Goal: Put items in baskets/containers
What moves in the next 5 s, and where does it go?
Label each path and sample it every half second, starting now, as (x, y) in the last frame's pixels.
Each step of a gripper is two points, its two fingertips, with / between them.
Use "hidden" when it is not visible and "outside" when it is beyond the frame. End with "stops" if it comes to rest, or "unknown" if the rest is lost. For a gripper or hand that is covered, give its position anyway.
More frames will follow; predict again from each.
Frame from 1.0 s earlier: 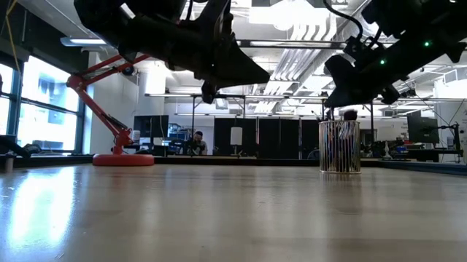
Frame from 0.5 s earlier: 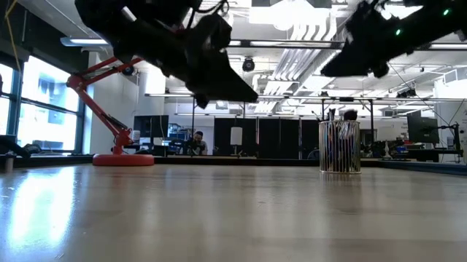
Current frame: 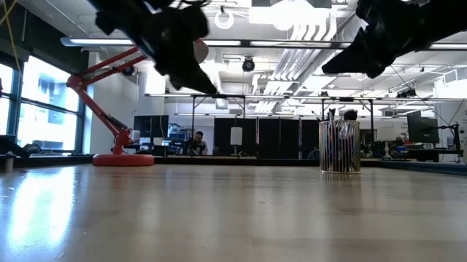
robot's left gripper: (219, 93)/(219, 93) (166, 94)/(166, 93) (132, 86)/(132, 86) (118, 49)/(117, 48) (114, 61)/(113, 61) (117, 71)/(116, 71) (119, 75)/(118, 75) stops
robot's right gripper: (323, 69)/(323, 69) (325, 76)/(325, 77) (325, 76)/(325, 77) (327, 79)/(327, 79) (331, 85)/(331, 85) (331, 85)/(331, 85) (336, 88)/(336, 88) (338, 73)/(338, 73) (351, 66)/(351, 66) (377, 86)/(377, 86) (393, 86)/(393, 86)

